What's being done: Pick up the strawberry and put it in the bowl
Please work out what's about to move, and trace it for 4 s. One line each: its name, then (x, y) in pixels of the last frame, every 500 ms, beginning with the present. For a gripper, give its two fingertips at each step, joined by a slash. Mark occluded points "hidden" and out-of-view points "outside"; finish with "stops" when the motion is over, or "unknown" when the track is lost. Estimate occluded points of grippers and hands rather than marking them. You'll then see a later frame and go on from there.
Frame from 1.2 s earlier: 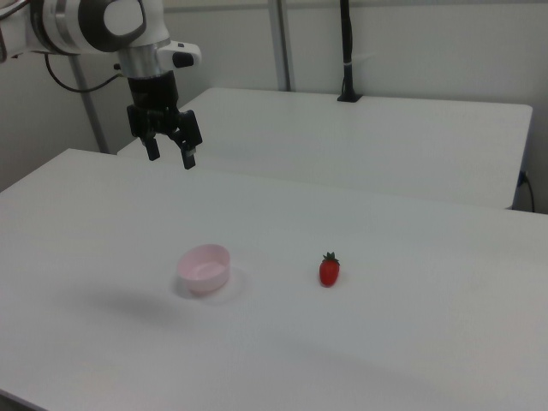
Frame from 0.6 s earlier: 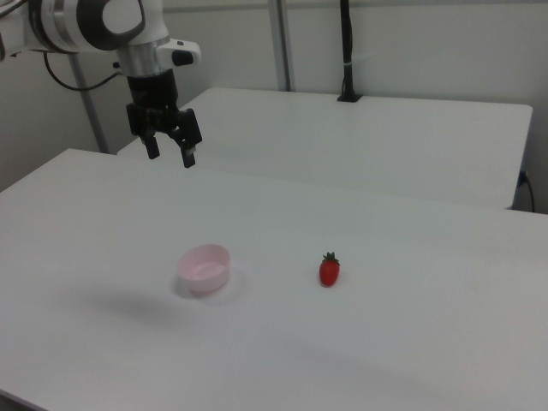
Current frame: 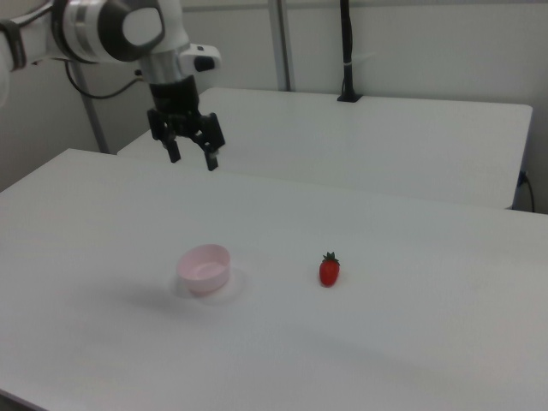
red strawberry: (330, 270) (330, 270) (330, 270) (311, 267) (262, 260) (214, 252) (200, 260) (195, 271) (195, 271)
gripper: (212, 169)/(178, 162) (286, 213)/(247, 209) (343, 262)/(308, 256) (343, 274)/(321, 270) (301, 244)/(284, 241) (225, 253)/(208, 251) (208, 266)/(191, 265) (221, 262)/(185, 259) (204, 201)/(168, 198)

